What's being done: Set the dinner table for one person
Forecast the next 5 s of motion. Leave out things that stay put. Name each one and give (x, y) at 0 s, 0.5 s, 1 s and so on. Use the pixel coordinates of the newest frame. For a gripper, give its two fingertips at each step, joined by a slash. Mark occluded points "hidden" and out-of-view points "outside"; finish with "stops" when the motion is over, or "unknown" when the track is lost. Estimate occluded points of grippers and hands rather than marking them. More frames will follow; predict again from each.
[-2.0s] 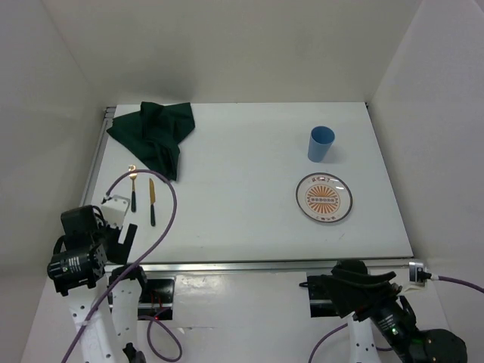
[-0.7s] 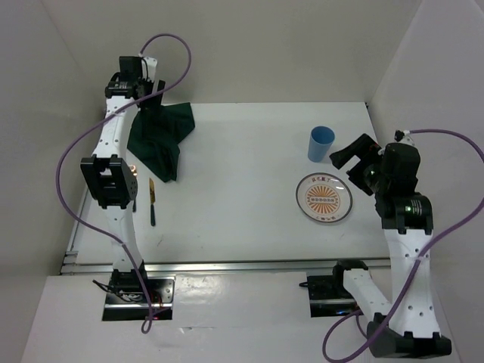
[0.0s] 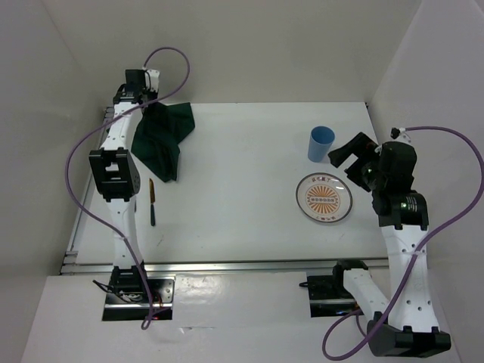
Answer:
dark green cloth placemat: (155, 136) (172, 138) (211, 179) (208, 179) (203, 177) (203, 176) (207, 173) (225, 163) (219, 205) (221, 196) (223, 185)
robot's left gripper: (152, 112)/(152, 112) (196, 110)/(196, 110) (190, 153)/(190, 153) (178, 148)/(178, 148) (179, 151)/(179, 151) (179, 155)/(179, 155) (178, 153)/(178, 153) (156, 141)/(156, 141) (159, 158)/(159, 158) (171, 146)/(176, 146) (156, 157)/(178, 157)
robot's right gripper: (331, 153)/(352, 169) (334, 125)/(360, 132) (261, 138)/(284, 133) (257, 190)/(279, 190) (256, 205)/(271, 222) (255, 195)/(263, 211) (268, 193)/(268, 193) (293, 145)/(293, 145) (289, 166)/(289, 166) (270, 141)/(282, 146) (258, 148)/(280, 151)

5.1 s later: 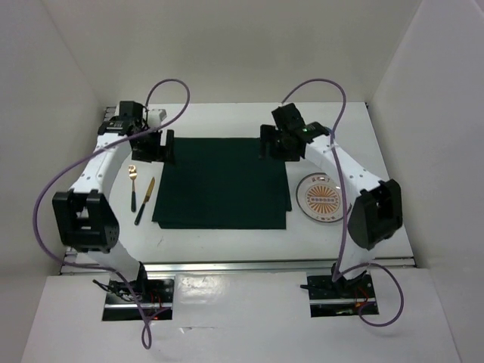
robot's left gripper: (154, 161)/(175, 162) (151, 203)/(171, 206) (150, 213)/(170, 211) (157, 225)/(167, 222) (169, 227)/(169, 227) (165, 196)/(165, 196) (156, 214)/(172, 216) (156, 193)/(174, 198) (163, 209)/(179, 215) (168, 212)/(184, 219) (170, 194)/(187, 201)
robot's right gripper: (261, 157)/(283, 159) (272, 206)/(293, 209) (273, 219)/(292, 223) (270, 220)/(283, 223) (272, 209)/(272, 209) (272, 194)/(272, 194) (286, 212)/(298, 216) (277, 199)/(277, 199) (275, 205)/(275, 205) (280, 202)/(280, 202) (284, 198)/(286, 198)

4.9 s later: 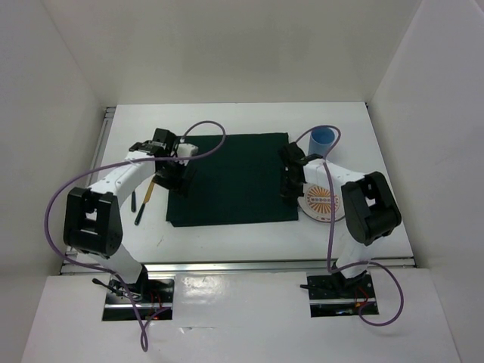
plate with orange sunburst: (324, 197) (324, 197) (324, 197) (323, 197) (323, 195) (324, 189) (342, 162) (365, 130) (293, 140) (225, 167) (226, 185)
robot's left gripper: (170, 189)/(187, 196) (169, 199)/(185, 205) (171, 197)/(188, 203) (173, 198)/(189, 204) (171, 198)/(188, 204) (170, 199)/(186, 205) (168, 197)/(185, 203) (168, 196)/(185, 203) (159, 177)/(177, 182) (141, 178)/(162, 180) (140, 179)/(160, 181)
robot's right gripper: (285, 200)/(286, 200) (311, 170)/(328, 180) (348, 199)/(359, 217) (336, 209)/(343, 228) (334, 203)/(338, 217) (335, 208)/(335, 208) (345, 202)/(345, 203) (375, 162)/(375, 163) (310, 118)/(310, 118) (248, 164)/(248, 164) (249, 188)/(250, 188)

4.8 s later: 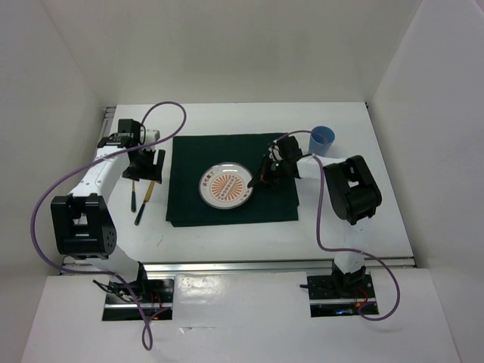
blue plastic cup: (321, 144) (321, 144) (321, 144) (321, 144) (319, 142) (309, 130) (298, 119) (275, 135) (273, 143) stops
robot's left gripper: (140, 180)/(160, 182) (140, 180)/(160, 182) (140, 182)/(160, 184) (140, 182)/(161, 184) (140, 182)/(161, 184) (140, 181)/(160, 183) (140, 181)/(160, 183) (140, 181)/(161, 183) (140, 181)/(161, 183) (138, 181)/(159, 184) (134, 200)/(150, 207)
robot's right gripper: (249, 186)/(249, 186) (250, 187)/(250, 188) (252, 183)/(252, 183) (257, 170)/(271, 175) (324, 116)/(340, 125) (332, 148)/(332, 148) (319, 123)/(320, 124) (284, 143)/(285, 143) (284, 142)/(285, 142) (270, 129)/(293, 131) (278, 91)/(305, 96)

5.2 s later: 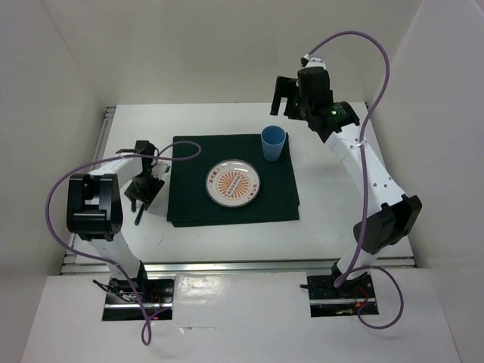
gold knife with dark handle: (145, 201) (146, 202) (158, 179) (174, 129) (187, 123) (192, 123) (199, 124) (243, 157) (271, 189) (276, 180) (273, 183)
robot's left gripper: (135, 203)/(146, 209) (142, 211)/(142, 211) (155, 192)/(155, 192) (176, 143)/(176, 143) (192, 141)/(192, 141) (195, 142)/(195, 142) (195, 141)/(198, 148) (160, 132)/(177, 138) (137, 152)/(158, 154) (135, 153)/(156, 155) (133, 157)/(154, 160)
robot's right gripper: (274, 105)/(301, 108) (275, 106)/(302, 110) (270, 112)/(297, 115) (212, 158)/(230, 146) (192, 155)/(202, 143) (191, 151)/(191, 151) (194, 148)/(196, 146) (242, 177)/(245, 176) (275, 211)/(278, 211) (277, 198)/(281, 198) (272, 200)/(275, 200)

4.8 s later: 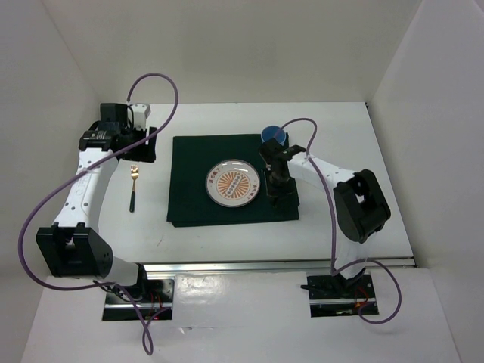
gold fork with dark handle: (133, 188) (133, 188) (133, 188) (133, 188) (133, 188) (133, 188) (135, 189) (144, 171) (171, 159) (188, 173) (188, 181)
robot's left gripper: (134, 154)/(155, 157) (133, 158)/(154, 160) (133, 159)/(154, 162) (132, 159)/(153, 162) (124, 172)/(145, 178) (127, 186)/(144, 191) (132, 195)/(138, 197) (141, 192)/(141, 192) (185, 158)/(185, 158) (192, 185)/(192, 185) (186, 190)/(186, 190)
robot's right gripper: (272, 202)/(275, 201) (274, 202)/(277, 202) (273, 204)/(276, 204) (271, 202)/(280, 202) (266, 183)/(286, 184) (268, 169)/(289, 171) (269, 168)/(291, 170) (270, 167)/(291, 169) stops

